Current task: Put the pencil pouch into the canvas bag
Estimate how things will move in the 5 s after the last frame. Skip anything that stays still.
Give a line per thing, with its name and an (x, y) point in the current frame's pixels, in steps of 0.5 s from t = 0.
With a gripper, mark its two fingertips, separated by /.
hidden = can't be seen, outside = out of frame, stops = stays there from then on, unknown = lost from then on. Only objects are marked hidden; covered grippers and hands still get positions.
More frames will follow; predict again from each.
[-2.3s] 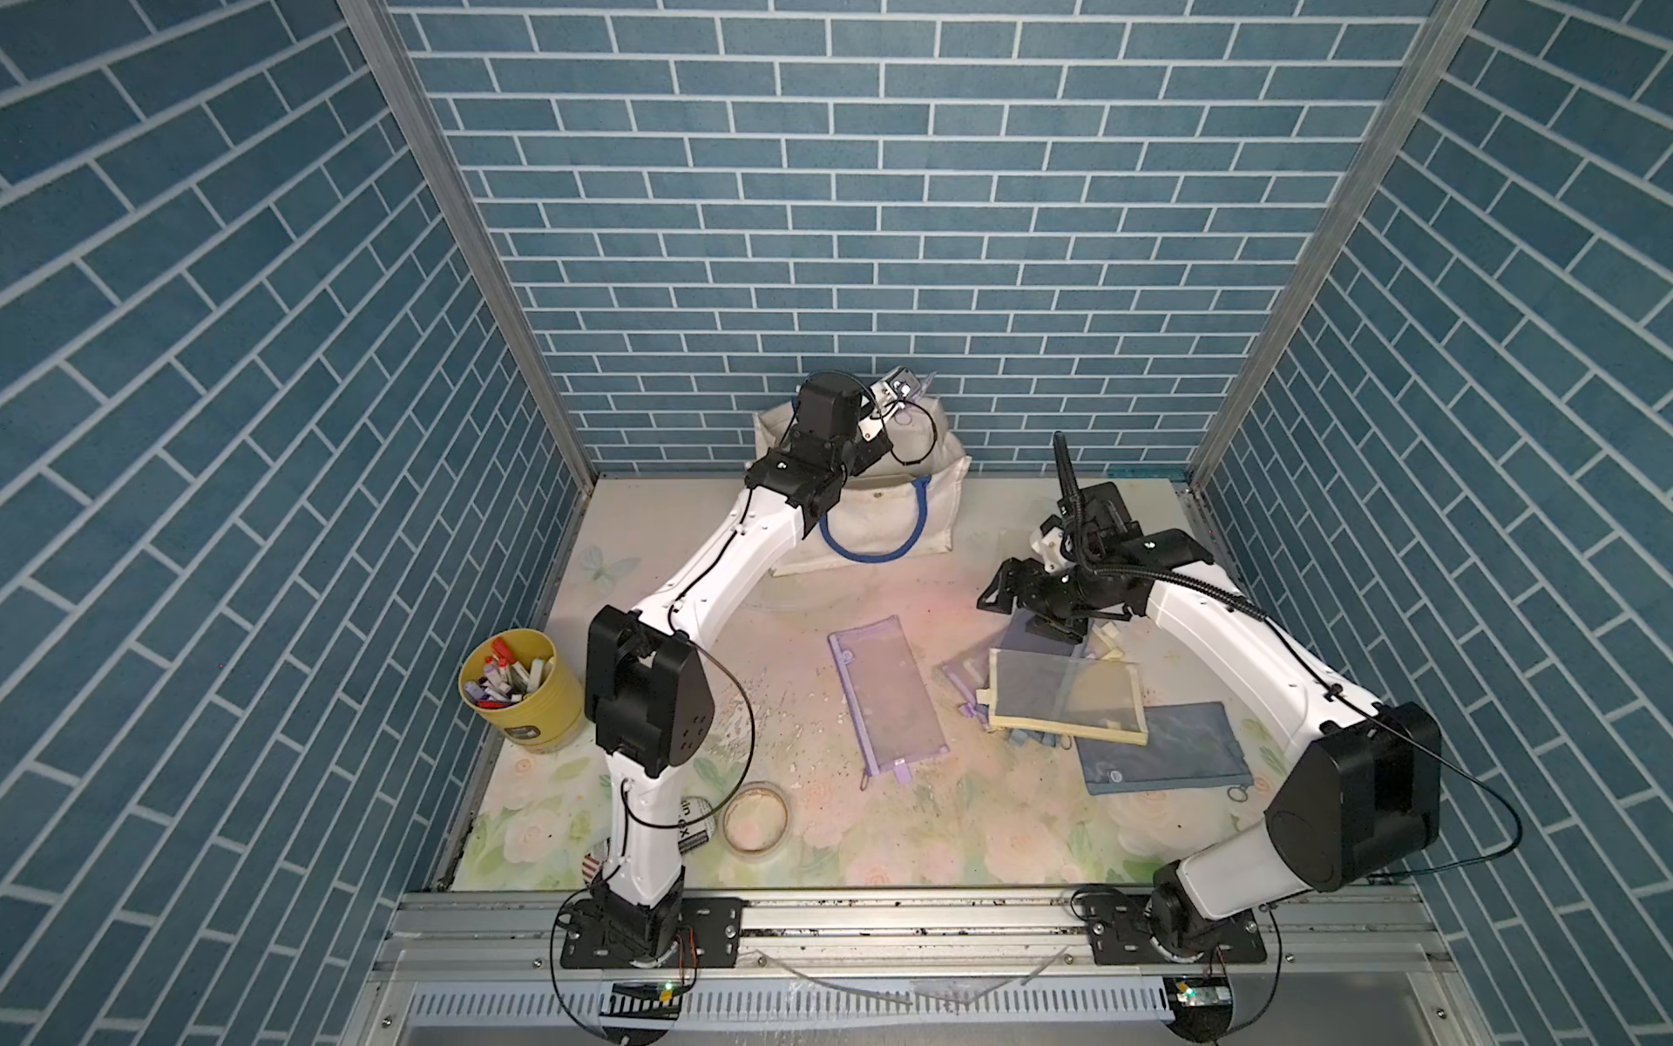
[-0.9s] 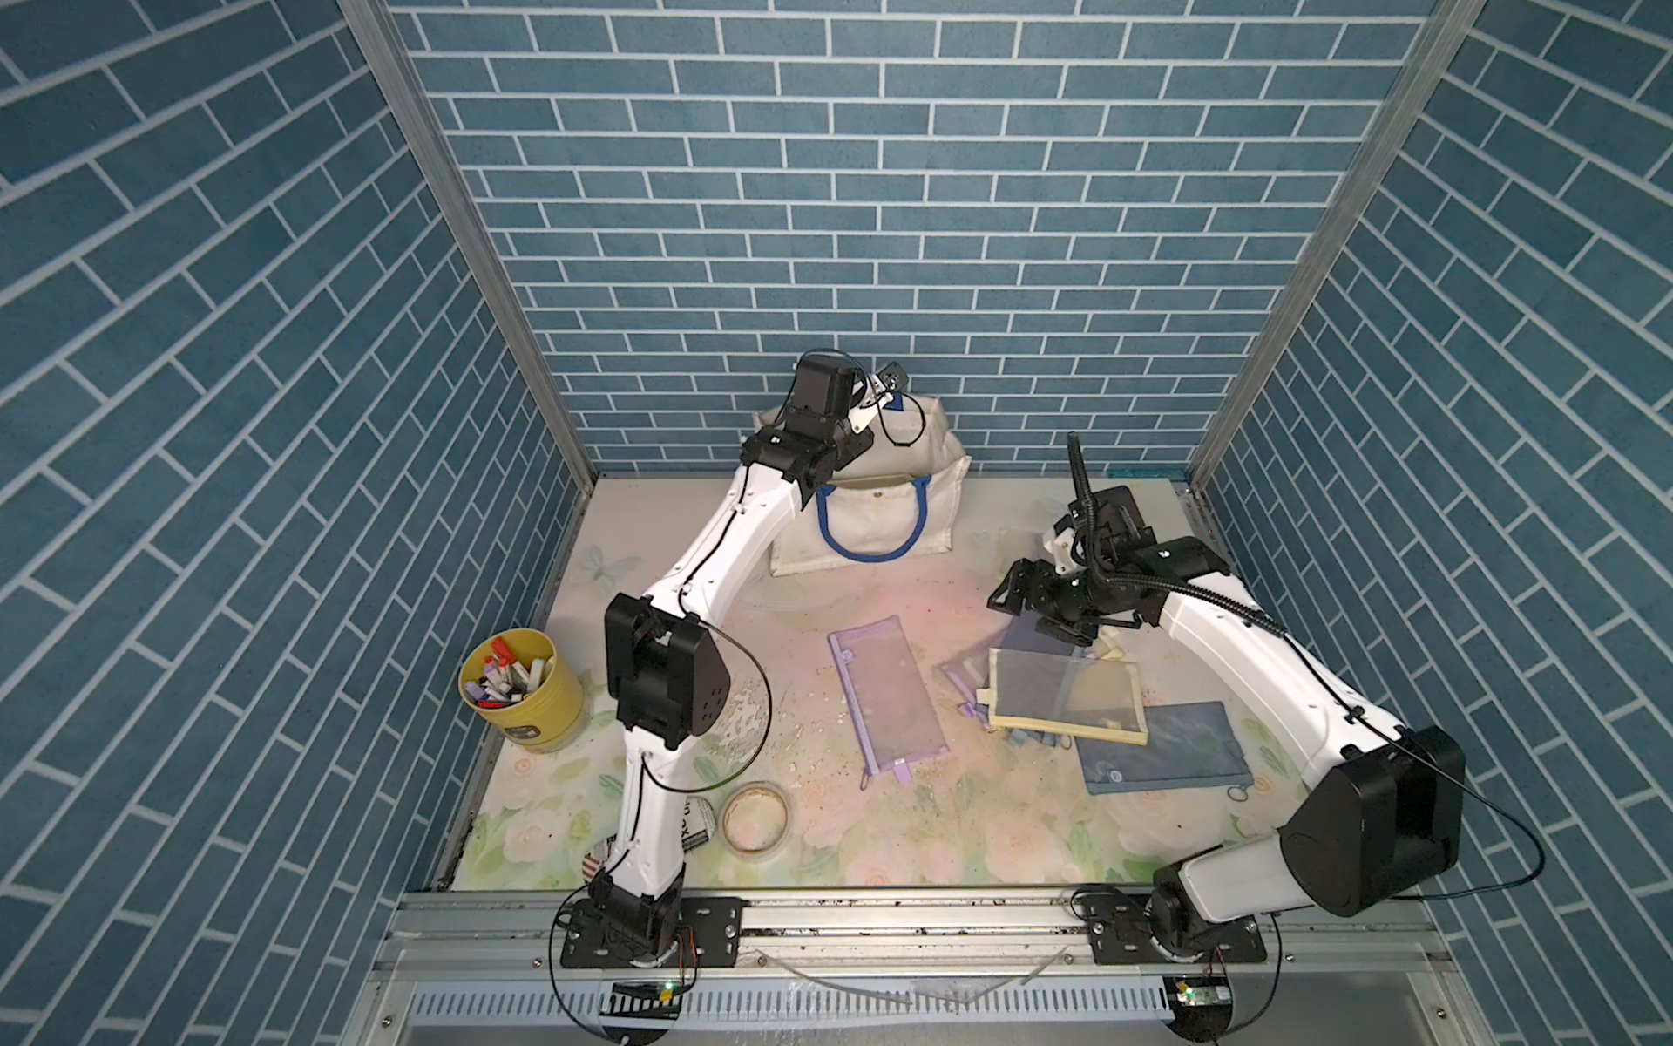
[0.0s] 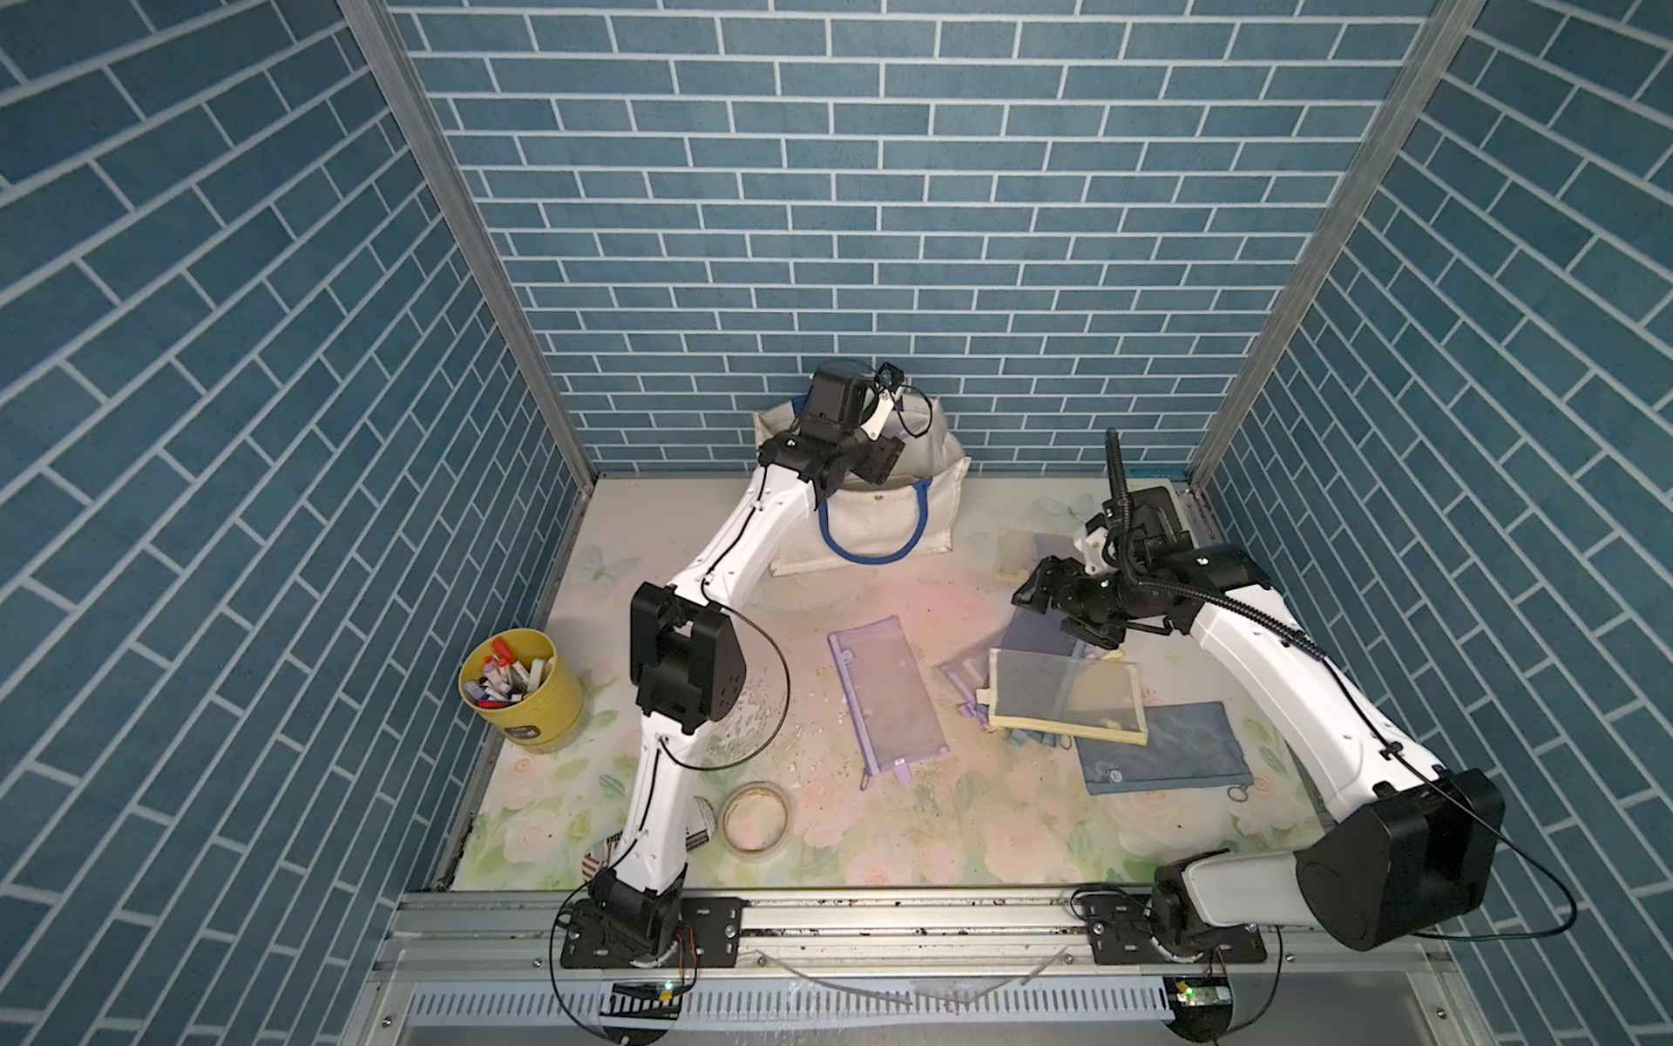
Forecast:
lilac mesh pouch: (886, 693) (886, 693) (886, 693) (886, 693) (886, 693) (887, 693) (889, 690) (882, 665) (844, 557) (857, 390) (912, 411)
robot's left gripper: (857, 424)/(895, 447) (845, 412)/(890, 419) (825, 447)/(873, 453) (780, 604)/(831, 600) (798, 699)/(837, 679) (837, 690)/(866, 669) (850, 677)/(862, 668) (850, 650)/(851, 649) (827, 535)/(828, 535) (836, 376)/(838, 378) (880, 385)/(881, 386)
robot's right gripper: (1016, 599)/(1061, 624) (1015, 596)/(1059, 622) (1005, 560)/(1048, 585) (941, 572)/(979, 591) (901, 628)/(934, 644) (886, 645)/(915, 659) (890, 656)/(897, 660) (888, 631)/(904, 640) (921, 587)/(951, 602) (955, 592)/(989, 609) (991, 605)/(1023, 622)

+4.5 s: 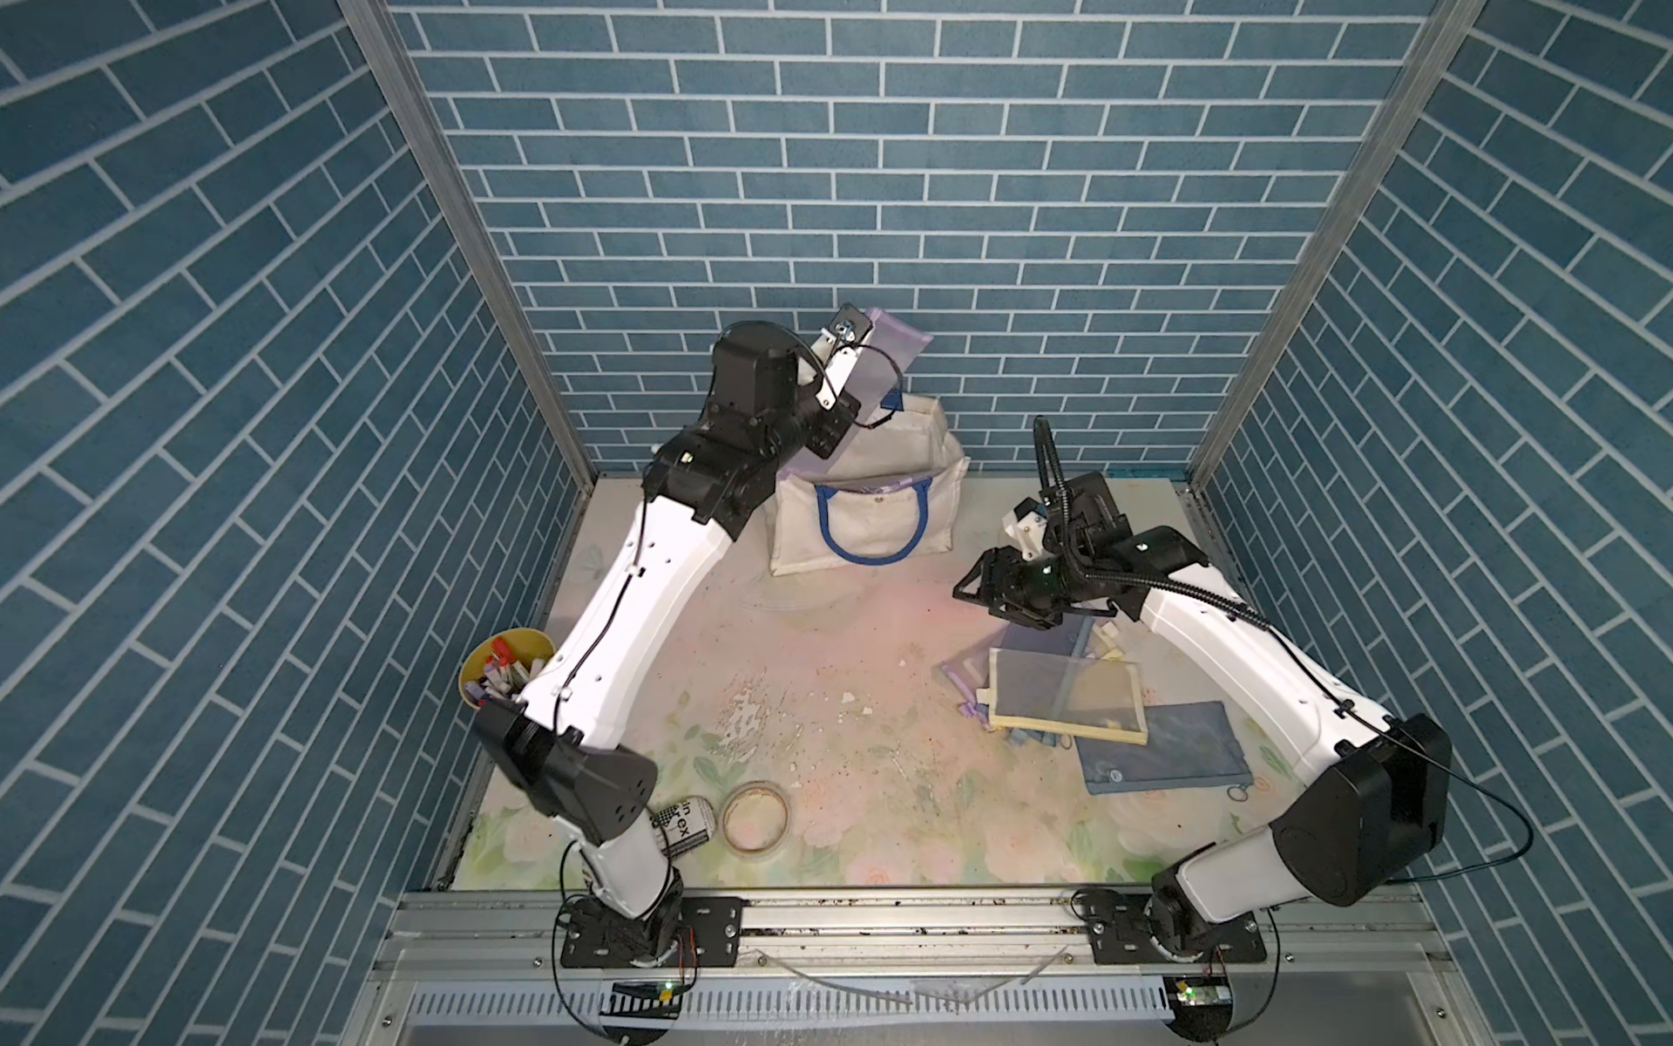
lilac mesh pouch: (857, 390) (912, 411) (896, 474) (885, 489) hidden (881, 494) stops
yellow-edged mesh pouch: (1064, 693) (1064, 693) (1064, 693) (1064, 693) (1064, 693) (1035, 685) (962, 680) stops
grey-blue pouch: (1161, 748) (1161, 748) (1161, 748) (1161, 748) (1161, 748) (1148, 745) (1064, 737) stops
blue mesh pouch: (1038, 662) (1038, 662) (1038, 662) (1038, 662) (1038, 662) (1012, 654) (967, 649) stops
purple mesh pouch: (1012, 659) (1012, 659) (1012, 659) (1012, 659) (1012, 659) (996, 654) (951, 649) stops
yellow-edged mesh pouch: (1056, 672) (1056, 672) (1056, 672) (1056, 672) (1056, 672) (1025, 667) (978, 656) stops
robot's left gripper: (837, 376)/(838, 378) (880, 385)/(881, 387) (870, 435)/(871, 436) (862, 398)/(895, 433) (922, 483)/(973, 525) (897, 603)/(947, 632) (860, 638)/(910, 660) (850, 700)/(900, 724) (865, 718)/(916, 738) (846, 733)/(899, 742) (866, 708)/(913, 705)
robot's right gripper: (955, 592)/(989, 609) (991, 605)/(1023, 622) (990, 611)/(1022, 629) (994, 609)/(1027, 626) (1038, 652)/(1072, 673) (989, 664)/(1019, 681) (921, 644)/(950, 659) (962, 607)/(991, 624) (961, 641)/(990, 656) (959, 651)/(988, 667) (958, 661)/(985, 674)

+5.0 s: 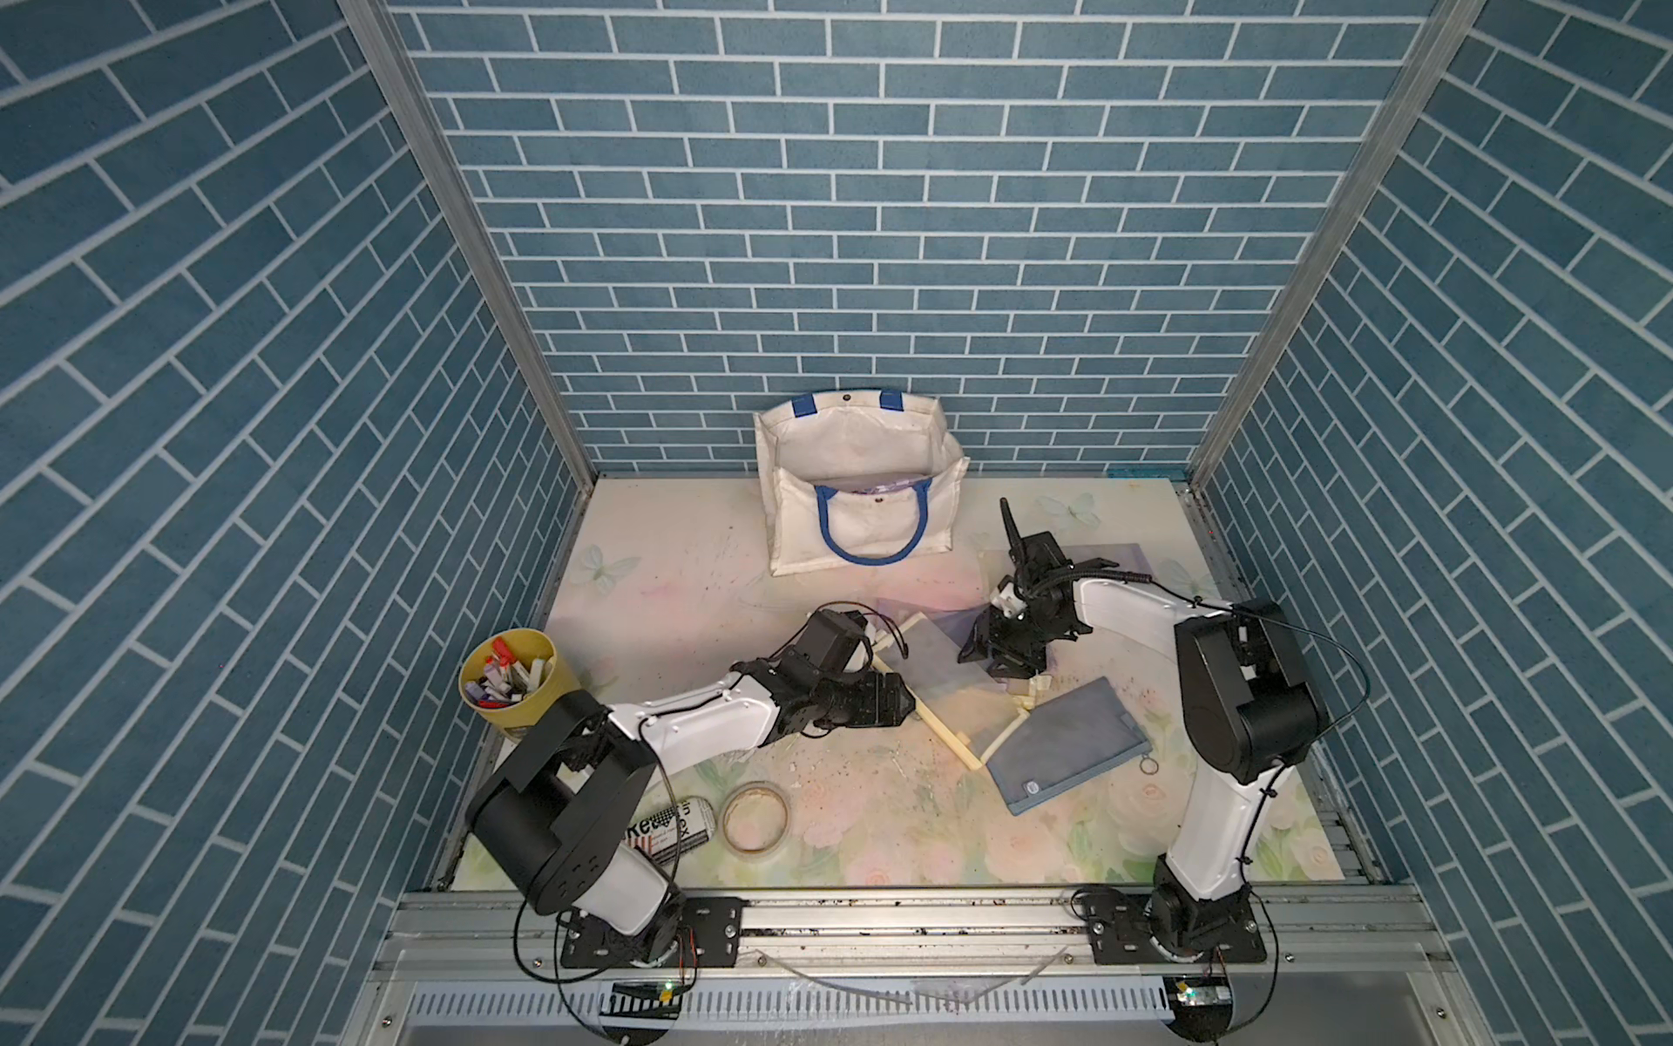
yellow-edged mesh pouch: (951, 688) (940, 705) (937, 703) (932, 658) (917, 586) (915, 553) (919, 543) (886, 479) (886, 327) (881, 400) (876, 465)
robot's left gripper: (866, 708)/(913, 705) (885, 688)/(920, 675) (889, 682)/(921, 669) (845, 650)/(884, 634) (862, 593)/(890, 586) (888, 554)/(898, 550) (894, 546)/(895, 546) (861, 481)/(863, 481) (850, 354)/(852, 355) (852, 406)/(853, 407) (849, 418)/(875, 441)
robot's right gripper: (958, 661)/(985, 674) (943, 671)/(960, 680) (938, 668)/(939, 669) (935, 622)/(936, 623) (926, 541)/(926, 542) (925, 514)/(925, 515) (933, 512)/(933, 513) (952, 491)/(965, 506) (990, 519)/(1016, 537) (1018, 536)/(1044, 556) (1036, 532)/(1060, 553)

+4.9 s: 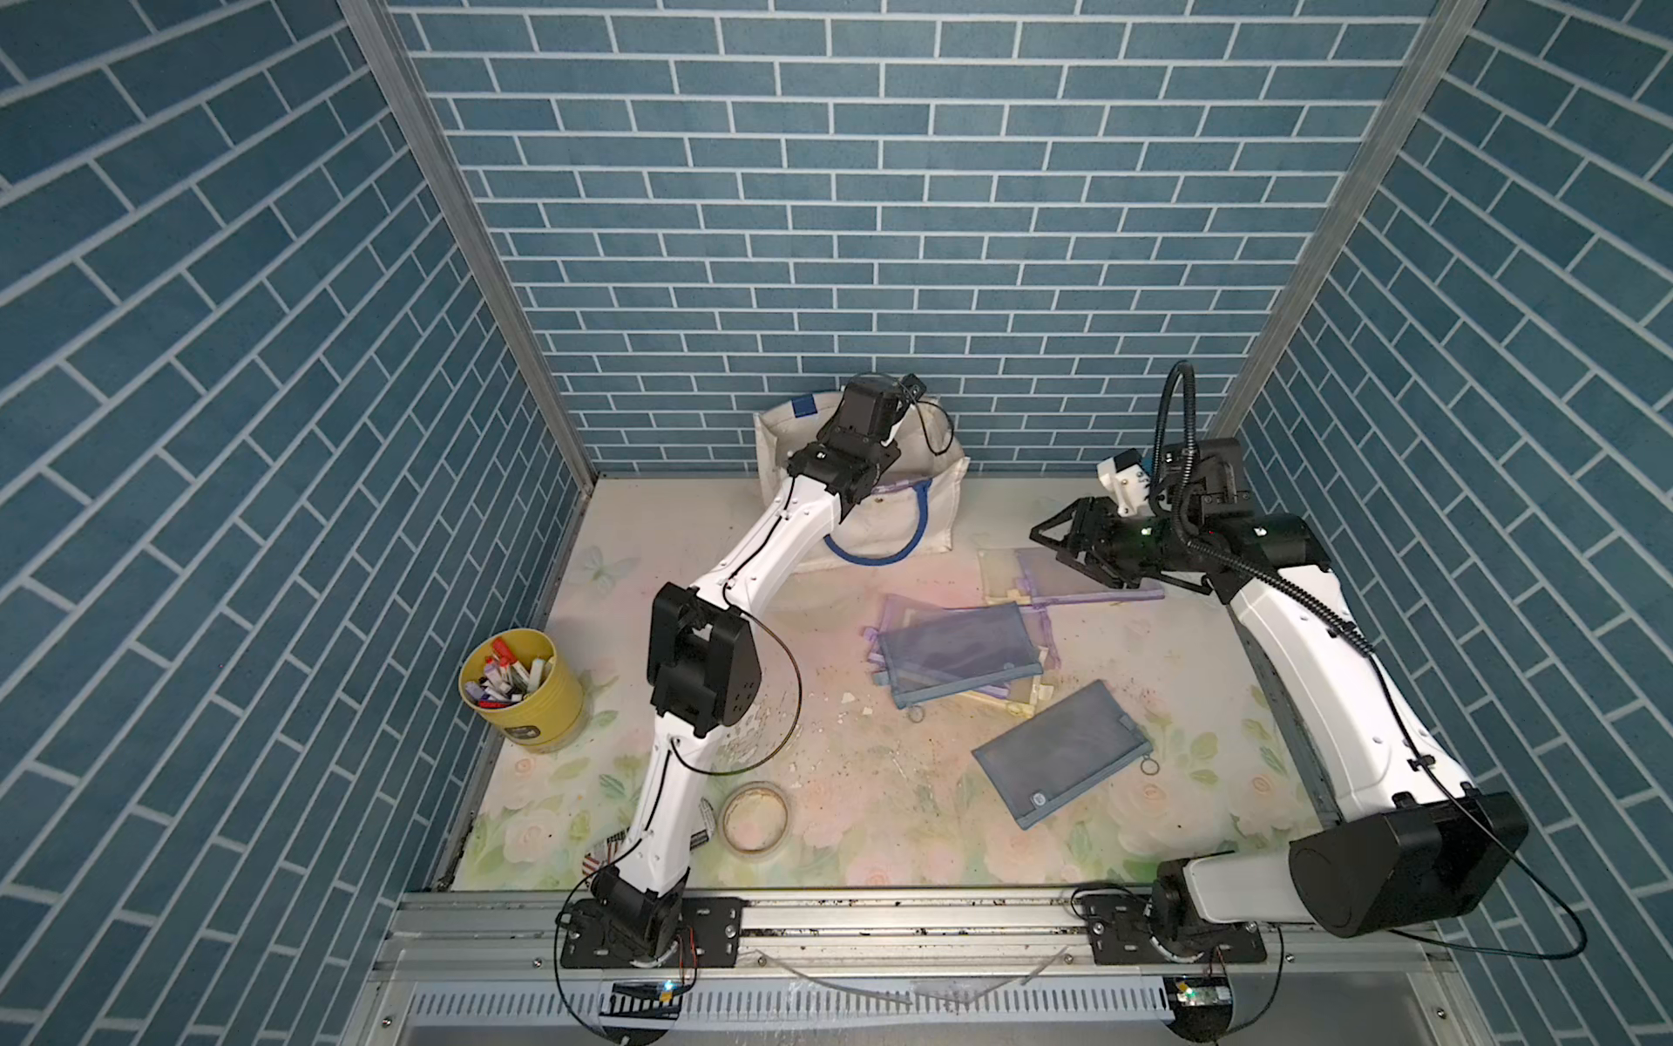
grey-blue pouch: (1061, 751) (1061, 751) (1061, 751) (1061, 751) (1061, 751) (1059, 751) (1045, 739) (1036, 728) (1018, 683) (985, 554) (933, 426)
robot's left gripper: (849, 416)/(871, 436) (855, 416)/(893, 445) (926, 544)/(977, 589) (972, 633)/(1022, 668) (990, 673)/(1031, 697) (1023, 699)/(1064, 718) (1004, 721)/(1043, 737) (1017, 718)/(1046, 725) (1019, 678)/(1020, 678) (975, 557)/(976, 558) (910, 393)/(911, 394)
robot's right gripper: (1034, 533)/(1058, 553) (1045, 550)/(1070, 570) (1071, 687)/(1099, 715) (1080, 704)/(1105, 735) (1094, 722)/(1117, 757) (1098, 751)/(1119, 788) (1086, 710)/(1104, 744) (1070, 687)/(1084, 718) (1072, 699)/(1091, 732) (1070, 607)/(1116, 654) (1024, 584)/(1078, 614)

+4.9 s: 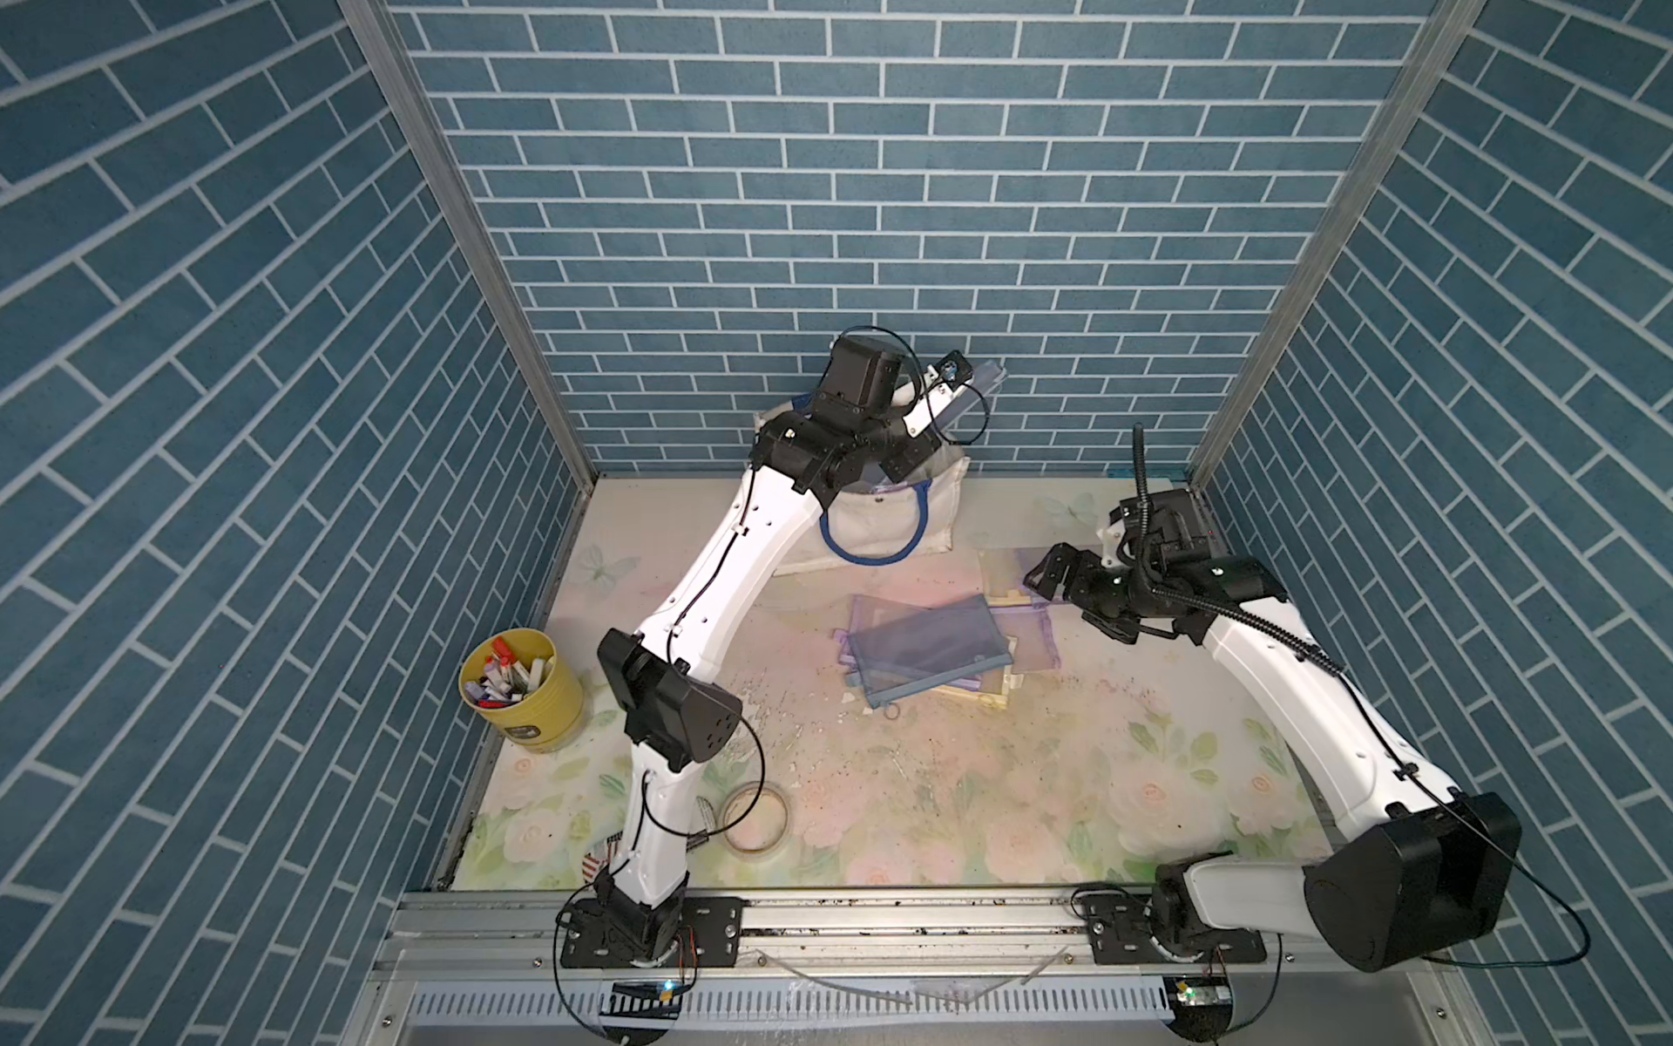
grey-blue pouch: (941, 418) (911, 446) (880, 473) (864, 486) stops
blue mesh pouch: (928, 649) (928, 649) (928, 649) (928, 649) (928, 649) (928, 649) (928, 664) (936, 701) stops
robot's left gripper: (922, 422)/(923, 423) (864, 417)/(864, 418) (846, 432)/(855, 450) (822, 389)/(866, 436) (847, 560)/(906, 587) (860, 612)/(912, 621) (872, 655)/(916, 662) (901, 684)/(933, 690) (922, 680)/(949, 682) (867, 665)/(909, 665) (885, 674)/(920, 673)
robot's right gripper: (1029, 580)/(1083, 612) (1021, 589)/(1075, 615) (1021, 578)/(1074, 605) (1021, 579)/(1074, 609) (986, 607)/(1029, 643) (970, 631)/(1010, 667) (960, 629)/(996, 663) (953, 628)/(984, 657) (957, 637)/(975, 653) (956, 653)/(979, 670) (941, 670)/(964, 686)

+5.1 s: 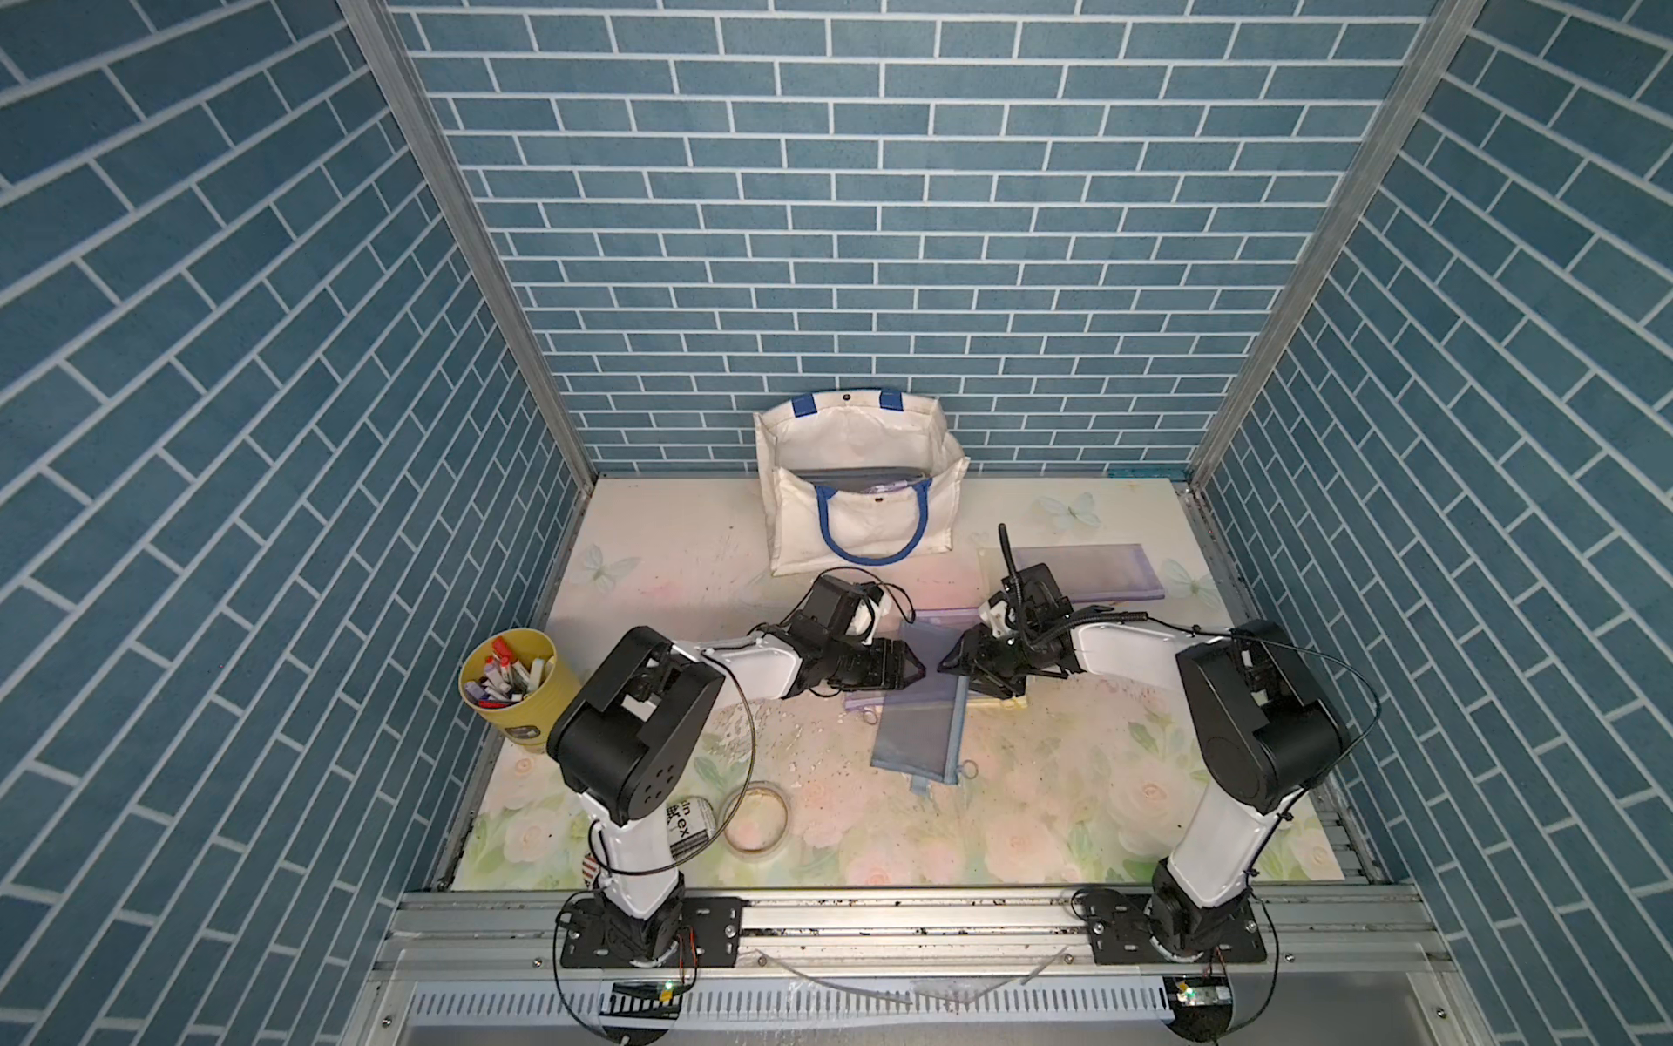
blue mesh pouch: (928, 698) (910, 657) (900, 532) (918, 383) (888, 431) (869, 473) stops
robot's left gripper: (890, 676)/(925, 674) (918, 670)/(919, 670) (910, 510)/(911, 510) (925, 359)/(926, 360) (877, 422)/(878, 423) (862, 437)/(885, 472) (828, 414)/(882, 448) (819, 646)/(871, 654) (836, 688)/(882, 679) (857, 675)/(897, 661) (841, 652)/(890, 649)
robot's right gripper: (938, 669)/(960, 685) (934, 669)/(955, 683) (925, 583)/(961, 601) (943, 601)/(989, 622) (956, 606)/(1003, 627) (959, 612)/(1006, 634) (940, 594)/(983, 617) (922, 577)/(960, 597) (929, 612)/(961, 631) (927, 623)/(935, 628) (937, 599)/(939, 600)

